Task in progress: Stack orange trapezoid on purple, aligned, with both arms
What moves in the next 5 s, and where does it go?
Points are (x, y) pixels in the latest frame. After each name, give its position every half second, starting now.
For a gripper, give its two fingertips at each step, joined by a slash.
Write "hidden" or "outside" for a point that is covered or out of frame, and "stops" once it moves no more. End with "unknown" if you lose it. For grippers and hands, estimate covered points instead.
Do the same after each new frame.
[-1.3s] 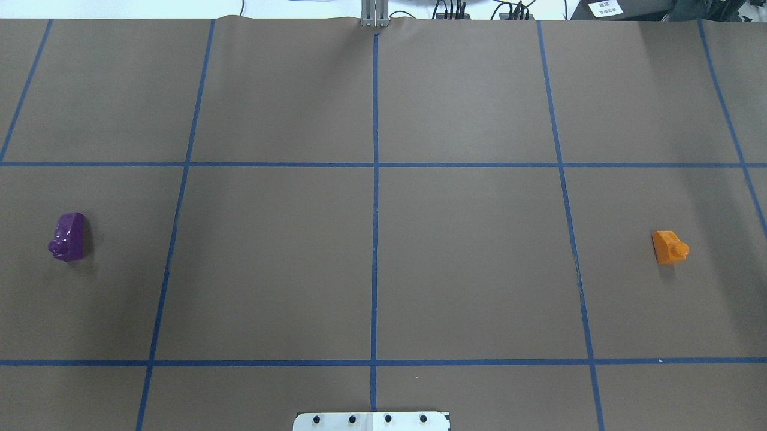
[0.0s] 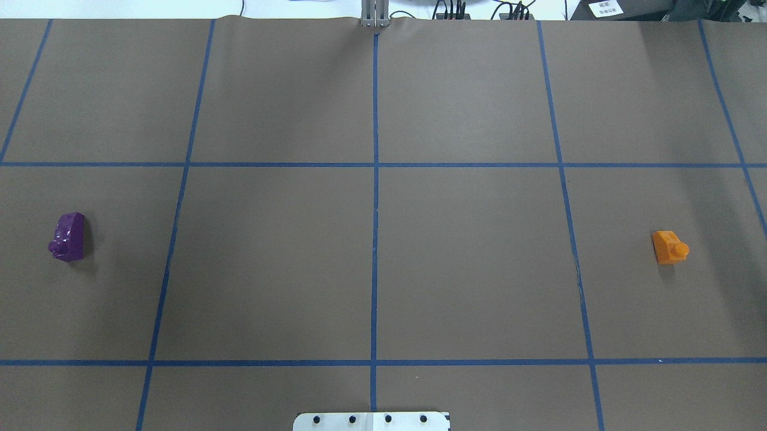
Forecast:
purple trapezoid block: (68, 237) (68, 237) (68, 237) (68, 237) (84, 230) (148, 209) (228, 191) (332, 182) (376, 184) (377, 191) (378, 195)
robot's left gripper: outside (6, 201)/(55, 197) (35, 234)/(83, 231) (42, 244)/(88, 242) (62, 245)/(80, 244) (100, 218)/(118, 219) (223, 198)/(240, 202) (324, 186)/(340, 190) (370, 187)/(385, 194) (372, 195)/(387, 201) (367, 196)/(388, 206)

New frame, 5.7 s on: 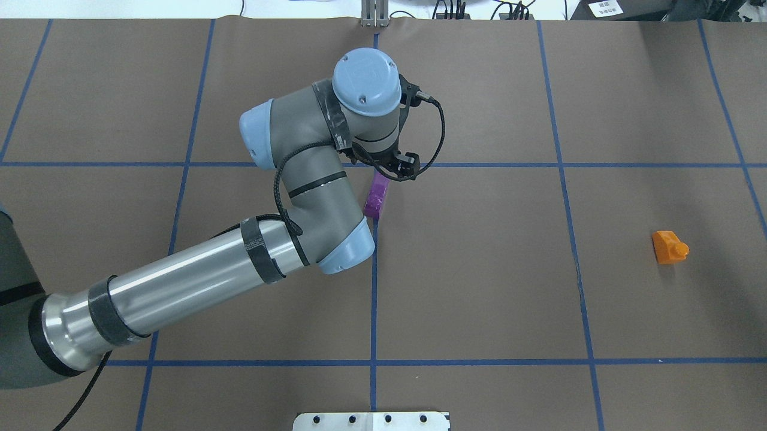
orange trapezoid block: (670, 248) (670, 248) (670, 248) (670, 248) (669, 247) (644, 231) (594, 197) (496, 172) (427, 175) (384, 191) (375, 193)
robot's left gripper: (359, 162)/(400, 178) (334, 128)/(381, 143) (309, 122)/(357, 140) (302, 125)/(351, 143) (299, 128)/(347, 145) (293, 132)/(340, 149) (264, 134)/(312, 151) (186, 127)/(232, 146) (115, 122)/(161, 143) (98, 126)/(143, 147) (97, 127)/(143, 148)
robot's right gripper: outside (740, 181)/outside (683, 217)/(728, 221) (658, 241)/(702, 242) (653, 247)/(689, 248) (647, 247)/(663, 247) (593, 205)/(609, 207) (491, 163)/(508, 166) (393, 168)/(410, 174) (376, 190)/(392, 195) (369, 190)/(385, 195)

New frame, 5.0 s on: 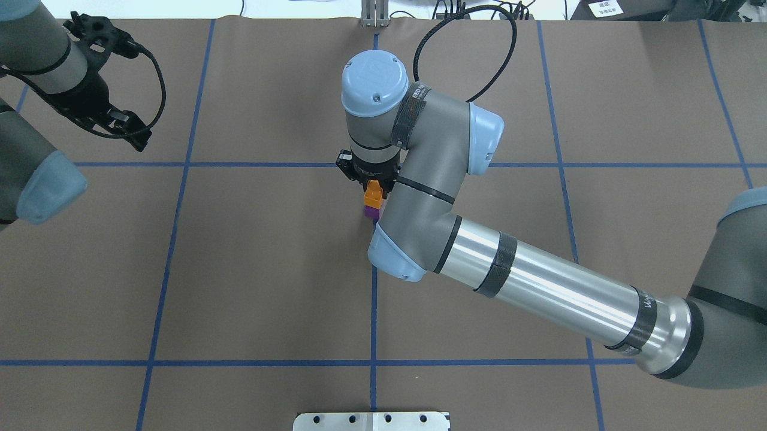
robot's left gripper: (97, 127)/(143, 148) (97, 128)/(143, 149) (97, 128)/(143, 149) (98, 129)/(143, 149) (98, 129)/(144, 150) (96, 128)/(142, 149) (30, 116)/(74, 139) outside outside outside outside
robot's right gripper: (369, 190)/(385, 195) (369, 190)/(385, 195) (367, 190)/(382, 195) (367, 198)/(382, 203) (366, 200)/(382, 205) (350, 169)/(393, 184) (430, 124)/(480, 137) (604, 119)/(655, 123) (757, 137)/outside outside outside

